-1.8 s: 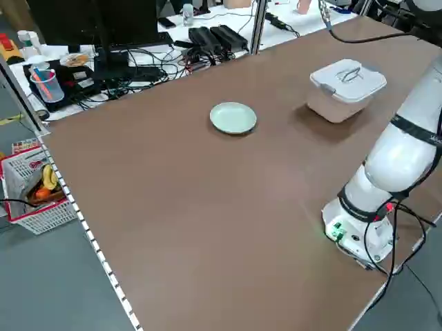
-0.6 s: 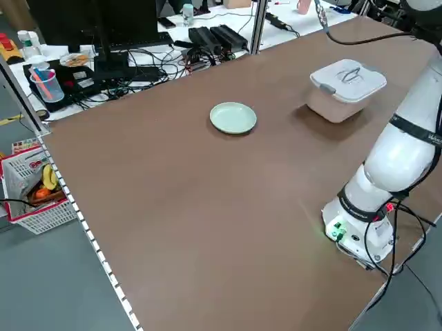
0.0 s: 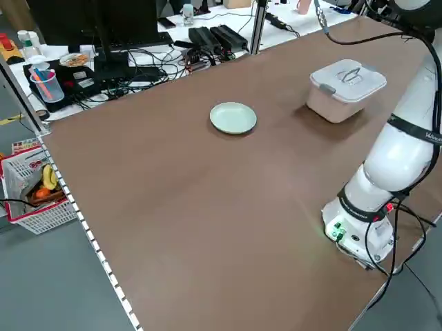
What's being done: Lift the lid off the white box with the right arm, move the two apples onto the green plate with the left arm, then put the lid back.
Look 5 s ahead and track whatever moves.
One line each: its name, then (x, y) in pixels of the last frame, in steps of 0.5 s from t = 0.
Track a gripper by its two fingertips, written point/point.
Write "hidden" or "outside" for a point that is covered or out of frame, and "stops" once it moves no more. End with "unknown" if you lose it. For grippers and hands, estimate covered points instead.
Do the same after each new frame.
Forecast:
right gripper: (350, 10)/(368, 17) (351, 19)/(369, 27) (348, 36)/(367, 46) (346, 51)/(364, 61) (345, 55)/(362, 64) (344, 58)/(361, 68) (344, 62)/(359, 70) (345, 64)/(355, 69) (347, 67)/(352, 69) (349, 64)/(353, 65) (350, 60)/(354, 61)

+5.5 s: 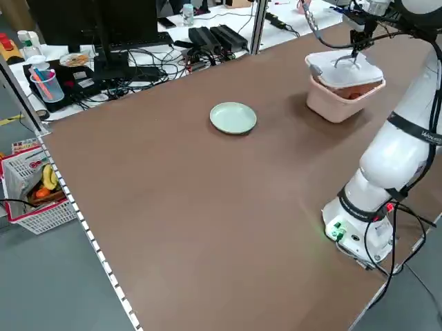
white box lid with grey handle: (344, 68) (345, 61) (347, 54) (350, 45) (354, 35) (358, 27) (361, 23) (364, 20) stops
left gripper: outside outside outside outside outside (345, 18)/(361, 14) (346, 37)/(363, 31) (347, 56)/(366, 49) (350, 74)/(372, 66) (352, 89)/(376, 81) (353, 94)/(375, 87)
right gripper: (352, 55)/(356, 57) (354, 48)/(357, 49) (355, 41)/(359, 42) (358, 32)/(362, 34) (362, 23)/(366, 25) (366, 15)/(369, 16) (369, 11)/(372, 13) (371, 8)/(374, 10) stops

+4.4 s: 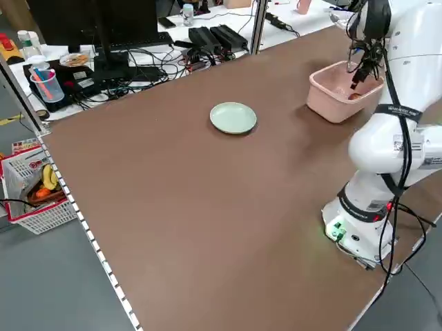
dark red apple: (355, 101) (355, 101) (355, 101) (355, 101) (355, 100) (354, 100) (356, 88) (338, 76) (287, 86) (237, 97) (226, 104)
left gripper: (352, 88)/(376, 79) (353, 93)/(375, 86) (354, 98)/(373, 92) (352, 101)/(369, 96) (350, 102)/(366, 98) (349, 102)/(363, 97) (351, 90)/(363, 85) (333, 76)/(345, 71) (281, 86)/(294, 81) (229, 97)/(244, 91) (216, 102)/(233, 97)

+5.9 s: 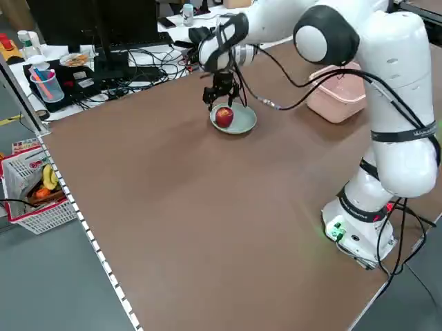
red-yellow apple: hidden hidden hidden hidden hidden hidden hidden hidden hidden (340, 78) (314, 85)
left gripper: (210, 110)/(230, 106) (256, 76)/(273, 71) (288, 69)/(303, 63) (310, 81)/(324, 74) (333, 92)/(346, 85) (339, 98)/(351, 91) (341, 101)/(352, 96) (340, 101)/(351, 100) (340, 101)/(351, 103) (337, 81)/(349, 79) (310, 84)/(322, 81)

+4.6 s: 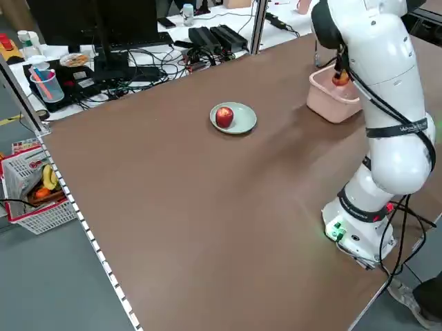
red-yellow apple: (340, 78) (308, 86) (275, 95) (242, 103) (242, 107) (241, 110) stops
left gripper: (337, 77)/(348, 74) (303, 86)/(315, 82) (270, 95)/(283, 90) (236, 103)/(250, 98) (232, 103)/(247, 98) (227, 102)/(244, 97) (223, 101)/(240, 97) (231, 76)/(249, 73) (237, 55)/(256, 54) outside outside
right gripper: outside outside outside outside outside outside (359, 61)/(363, 63) (357, 65)/(361, 67) (355, 68)/(359, 70) (353, 69)/(357, 70) (351, 68)/(356, 70)

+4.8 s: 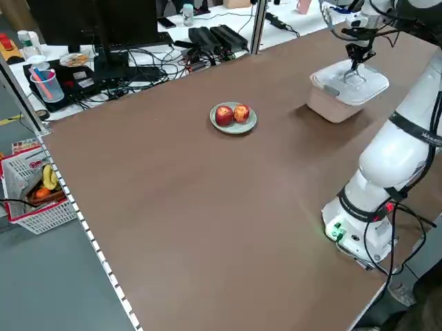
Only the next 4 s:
right gripper: (352, 69)/(356, 70) (350, 67)/(355, 70) (348, 66)/(355, 69) (347, 60)/(356, 65) (349, 41)/(361, 48) (350, 27)/(364, 35) (350, 21)/(364, 28) (349, 15)/(365, 21) (349, 11)/(365, 17)

